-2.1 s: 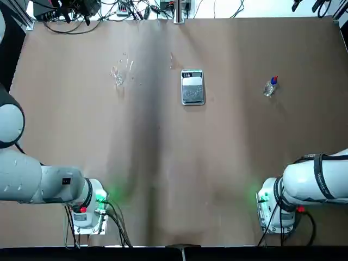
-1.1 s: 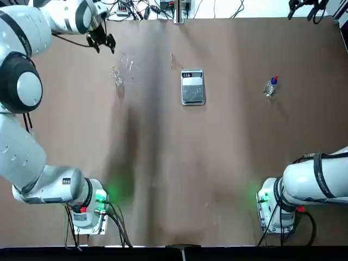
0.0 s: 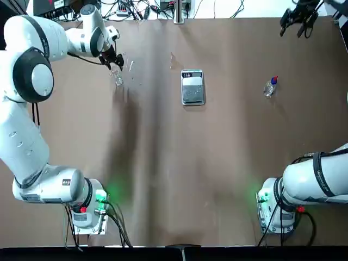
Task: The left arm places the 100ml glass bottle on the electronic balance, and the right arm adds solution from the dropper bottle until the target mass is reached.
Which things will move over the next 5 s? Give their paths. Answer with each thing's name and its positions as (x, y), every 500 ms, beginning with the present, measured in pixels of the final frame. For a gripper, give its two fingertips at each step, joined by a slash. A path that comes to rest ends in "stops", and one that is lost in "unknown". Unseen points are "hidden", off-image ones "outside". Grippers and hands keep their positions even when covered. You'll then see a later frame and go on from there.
clear glass bottle: (117, 77) (117, 77) (117, 77) (130, 75) (151, 72) (171, 77) (183, 85) (188, 88) (189, 87) stops
left gripper: (110, 70)/(122, 70) (111, 72)/(121, 72) (112, 72)/(120, 72) (125, 70)/(133, 70) (146, 69)/(156, 68) (166, 75)/(176, 74) (178, 81)/(188, 80) (182, 80)/(194, 80) (182, 76)/(196, 75) (182, 73)/(199, 71) (172, 60)/(190, 58)
right gripper: (281, 36)/(299, 37) (278, 58)/(292, 59) (276, 71)/(288, 72) (274, 75)/(285, 76) (273, 78)/(282, 79) (274, 79)/(280, 80) (275, 79)/(279, 81) (275, 79)/(278, 81) (275, 79)/(278, 80) (275, 79)/(278, 80) (277, 76)/(279, 77)

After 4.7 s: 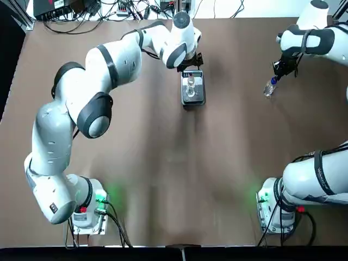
dropper with red bulb: (273, 84) (275, 79) (277, 75) (280, 70) (283, 62) (284, 56) (274, 53) (258, 52) (240, 48) (219, 47) (204, 57)
left gripper: (182, 71)/(200, 70) (167, 54)/(185, 52) (152, 37)/(170, 35) (135, 21)/(153, 19) (111, 14)/(130, 14) (91, 13)/(110, 13) (77, 14)/(96, 15) (71, 15)/(90, 16) (67, 16)/(86, 18) (67, 18)/(86, 20) (67, 19)/(86, 21)
right gripper: (275, 79)/(278, 80) (277, 74)/(280, 75) (279, 70)/(283, 71) (282, 65)/(285, 66) (286, 57)/(289, 58) (286, 51)/(290, 52) (277, 48)/(281, 49) (261, 46)/(265, 47) (242, 43)/(246, 44) (221, 42)/(225, 43) (205, 53)/(208, 54)

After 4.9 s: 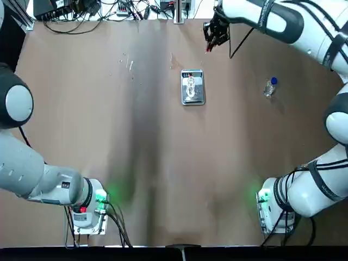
dropper with red bulb: (206, 54) (198, 64) (195, 70) (194, 73) (194, 73) (194, 73) (195, 71) (195, 65) (216, 48) (253, 39) (278, 43)
right gripper: (207, 50)/(210, 51) (199, 59)/(203, 60) (196, 66)/(199, 67) (195, 69)/(198, 70) (195, 69)/(197, 70) (195, 69)/(197, 70) (196, 66)/(198, 67) (197, 61)/(199, 62) (218, 43)/(221, 44) (255, 33)/(258, 34) (281, 37)/(283, 38)

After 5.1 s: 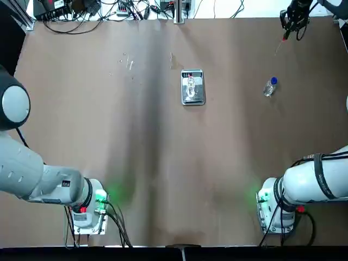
dropper with red bulb: (281, 44) (282, 53) (282, 61) (282, 69) (280, 72) (279, 72) (279, 73) (279, 73) stops
right gripper: (284, 38)/(287, 39) (284, 47)/(287, 48) (284, 56)/(287, 57) (284, 64)/(287, 65) (282, 67)/(285, 69) (282, 67)/(284, 69) (282, 69)/(284, 70) (281, 69)/(284, 70) stops

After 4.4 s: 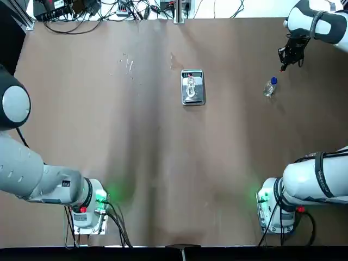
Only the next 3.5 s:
dropper with red bulb: (279, 74) (278, 75) (277, 77) (277, 78) (275, 80) (274, 82) stops
right gripper: (281, 70)/(284, 71) (280, 71)/(283, 72) (279, 72)/(282, 73) (278, 72)/(281, 73) (279, 53)/(286, 55) (279, 35)/(291, 36) (281, 19)/(298, 21) (286, 12)/(307, 13)

